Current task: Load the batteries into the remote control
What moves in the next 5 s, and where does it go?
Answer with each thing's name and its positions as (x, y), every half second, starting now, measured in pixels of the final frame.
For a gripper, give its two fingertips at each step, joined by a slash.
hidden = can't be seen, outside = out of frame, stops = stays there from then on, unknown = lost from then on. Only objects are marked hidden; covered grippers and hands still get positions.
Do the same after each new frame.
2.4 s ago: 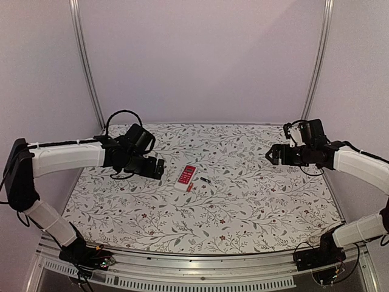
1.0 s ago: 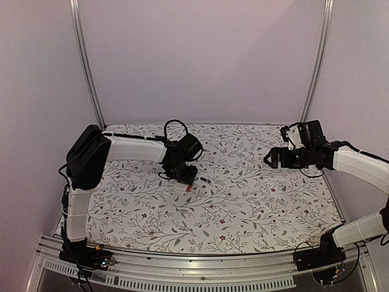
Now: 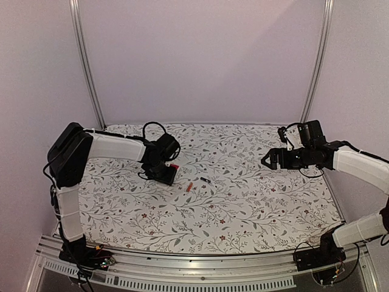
white and red remote control: (168, 176) (179, 156) (191, 197) (196, 225) (197, 228) (199, 217) (206, 196) (210, 182) (213, 174) stops
white battery cover: hidden hidden hidden hidden hidden (177, 213) (184, 198) (189, 183) (191, 173) (191, 170) (187, 170)
robot's left gripper: (160, 178)/(171, 181) (169, 162)/(179, 165) (183, 201)/(185, 205) (191, 227)/(187, 232) (194, 229)/(189, 234) (187, 204)/(180, 221) (180, 180)/(182, 201) (191, 178)/(195, 189) (189, 172)/(192, 176) (193, 170)/(196, 175) (193, 172)/(193, 175)
robot's right gripper: (262, 161)/(279, 162) (250, 167)/(266, 159) (232, 216)/(238, 183) (226, 222)/(224, 193) (220, 228)/(218, 215) (219, 224)/(218, 218) (228, 194)/(229, 190) (229, 190)/(229, 187) (230, 184)/(231, 182) (227, 182)/(228, 180) (227, 183)/(227, 182)

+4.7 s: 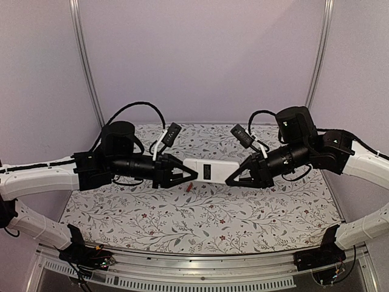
white and red remote control: (211, 171) (211, 171) (214, 168) (218, 164) (225, 162) (226, 173) (227, 173) (228, 169) (224, 165) (219, 171) (217, 179)
white battery cover: (190, 170) (186, 169) (186, 165) (184, 160) (177, 159) hidden (161, 198) stops
robot's left gripper: (195, 171)/(197, 174) (192, 172)/(192, 174) (190, 166)/(192, 169) (188, 163)/(189, 164) (178, 162)/(178, 162) (166, 192)/(167, 192) (162, 197)/(168, 194) (148, 171)/(159, 167) (185, 163)/(185, 168) (197, 171)/(196, 174) (198, 173)/(197, 174)
robot's right gripper: (227, 182)/(228, 181) (227, 183)/(227, 181) (228, 179)/(229, 177) (232, 174)/(233, 172) (238, 171)/(239, 170) (239, 183)/(240, 182) (241, 182)/(242, 181) (243, 178)/(244, 177) (237, 179)/(237, 178) (235, 183)/(235, 181) (235, 188)/(234, 183)

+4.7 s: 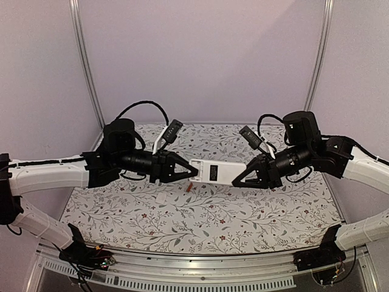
white and red remote control: (218, 172) (216, 185) (217, 197) (222, 202) (233, 195) (246, 189) (251, 188) (252, 187) stops
robot's left gripper: (198, 172)/(197, 173) (196, 177)/(196, 178) (199, 192)/(199, 193) (201, 195)/(200, 198) (177, 164)/(185, 169) (177, 173)/(186, 176) (199, 169)/(206, 180) (204, 171)/(207, 182) (207, 174)/(208, 183) (206, 179)/(206, 183) (206, 181)/(206, 182)
robot's right gripper: (234, 184)/(233, 182) (236, 196)/(235, 187) (230, 212)/(228, 204) (228, 212)/(228, 210) (242, 199)/(243, 197) (252, 196)/(253, 196) (256, 196)/(257, 196) stops

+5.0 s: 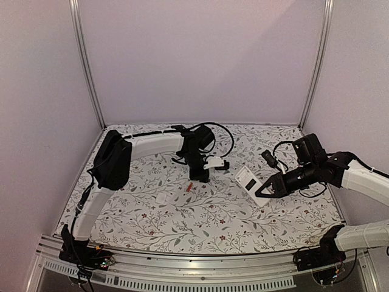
black battery: (205, 180) (212, 167) (195, 143) (182, 169) (177, 193) (179, 203) stops
robot's left gripper: (206, 181)/(206, 182) (213, 169)/(214, 170) (198, 141)/(199, 140) (189, 151)/(190, 149) (174, 196)/(176, 195) (178, 204)/(180, 203) (178, 205)/(184, 202) (170, 143)/(193, 150) (173, 175)/(176, 199) (180, 192)/(176, 208) (181, 198)/(176, 210)

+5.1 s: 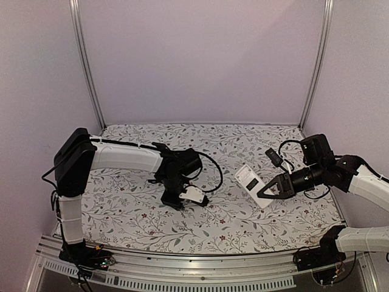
white and red remote control: (254, 186) (254, 186) (254, 186) (243, 187) (226, 191) stops
black battery: (181, 204) hidden (187, 198) (190, 153) (207, 166) (211, 171) (213, 171) (212, 173) stops
robot's left gripper: (183, 199)/(178, 210) (183, 204)/(182, 207) (187, 199)/(187, 200) (190, 154)/(191, 156) (208, 169)/(209, 170) (211, 172)/(213, 173) (213, 172)/(214, 173) (212, 175)/(213, 176) stops
robot's right gripper: (259, 194)/(260, 194) (259, 194)/(260, 194) (259, 194)/(260, 194) (247, 195)/(248, 195) (230, 199)/(232, 199) (228, 200)/(230, 200) (228, 200)/(230, 200) (231, 197)/(232, 197) (230, 197)/(231, 197) stops

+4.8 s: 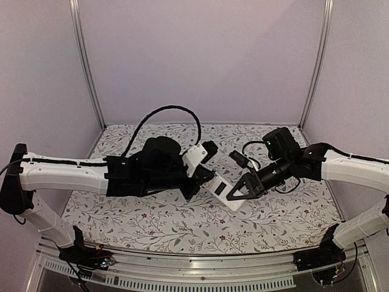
white and red remote control: (223, 190) (223, 190) (223, 190) (222, 190) (222, 191) (222, 190) (221, 183) (218, 179) stops
black battery: (211, 174) (211, 174) (210, 173) (209, 174) (208, 175) (208, 175) (208, 169) (207, 165) (208, 166) hidden hidden
robot's left gripper: (211, 174)/(212, 176) (209, 175)/(211, 178) (210, 173)/(212, 175) (208, 173)/(211, 177) (205, 171)/(212, 180) (201, 164)/(215, 181) (179, 162)/(200, 165) (193, 171)/(208, 162) (199, 168)/(210, 156) (198, 170)/(211, 161) (200, 169)/(214, 161)
robot's right gripper: (228, 199)/(229, 199) (228, 198)/(230, 199) (227, 198)/(229, 199) (227, 199)/(229, 199) (227, 199)/(228, 200) (227, 198)/(228, 199) (226, 190)/(227, 191) (223, 185)/(224, 186) stops

